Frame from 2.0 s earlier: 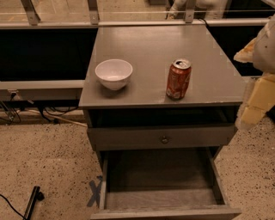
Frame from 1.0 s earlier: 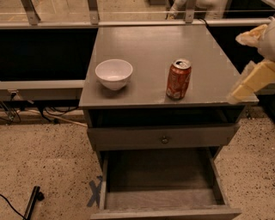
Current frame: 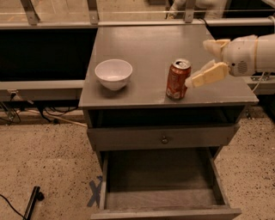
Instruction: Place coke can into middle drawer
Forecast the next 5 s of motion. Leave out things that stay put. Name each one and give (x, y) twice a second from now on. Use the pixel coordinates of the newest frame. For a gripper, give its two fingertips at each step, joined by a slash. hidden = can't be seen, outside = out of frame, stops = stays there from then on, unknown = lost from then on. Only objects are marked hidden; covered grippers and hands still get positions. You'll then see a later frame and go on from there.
robot gripper: (186, 83)/(204, 44) (174, 83)/(192, 48) (169, 82)/(184, 53) (167, 81)/(178, 59) (166, 80)/(171, 64) stops

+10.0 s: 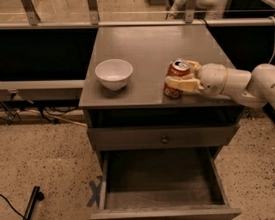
red coke can: (177, 79) (175, 78) (172, 75) (176, 73) (183, 69) (208, 78) (233, 88) (233, 99) (236, 131) (237, 152) (232, 153)
robot gripper: (166, 80)/(171, 64) (164, 84)/(169, 63) (159, 76)/(162, 57) (163, 73)/(166, 56) (173, 67)/(174, 51) (196, 79)/(197, 60) (220, 91)/(220, 70) (221, 102)/(221, 80) (227, 135)/(227, 114) (229, 157)/(230, 136) (224, 157)/(225, 137)

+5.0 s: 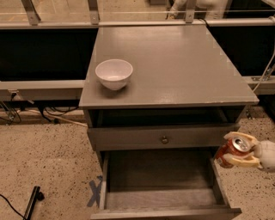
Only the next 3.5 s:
red coke can: (232, 153) (217, 162) (208, 172) (205, 177) (202, 178) (201, 179) (200, 178) (198, 181)
robot gripper: (224, 157)/(225, 137) (206, 171)/(210, 151) (196, 180)/(200, 161) (194, 184)/(197, 166) (192, 186)/(195, 169) (191, 186)/(194, 169) (190, 186)/(193, 165) (195, 198)/(196, 158)

